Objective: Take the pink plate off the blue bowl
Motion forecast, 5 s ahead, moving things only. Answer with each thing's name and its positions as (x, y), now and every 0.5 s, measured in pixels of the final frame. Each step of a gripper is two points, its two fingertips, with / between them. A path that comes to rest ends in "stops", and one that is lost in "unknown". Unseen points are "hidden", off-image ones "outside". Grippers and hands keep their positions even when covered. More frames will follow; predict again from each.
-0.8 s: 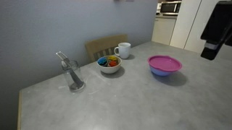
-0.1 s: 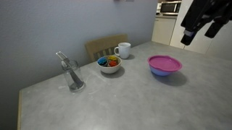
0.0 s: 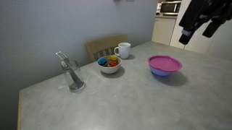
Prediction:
pink plate: (165, 64) (165, 64) (165, 64) (165, 64) (165, 64) (165, 64) (165, 64) (166, 63) (166, 62) (166, 59) (156, 56)
black robot gripper: (183, 43)/(207, 36) (173, 52)/(192, 46) (170, 58)/(186, 52) (168, 60)/(181, 52) (160, 59)/(171, 49) (151, 67)/(163, 58) (151, 71)/(161, 64) (152, 70)/(157, 66) (153, 67)/(155, 66) (153, 64)/(155, 62) (143, 60)/(145, 58)

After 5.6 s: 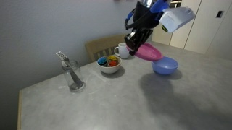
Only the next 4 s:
pink plate: (145, 51) (145, 67) (141, 78) (139, 82) (140, 84) (141, 85) stops
black robot gripper: (132, 55)/(133, 53) (132, 70)/(134, 69) (127, 80)/(129, 79) (125, 86)/(128, 84) (128, 90)/(130, 88) (128, 91)/(134, 86) (127, 91)/(140, 81) (129, 75)/(143, 66) (136, 56)/(150, 48)

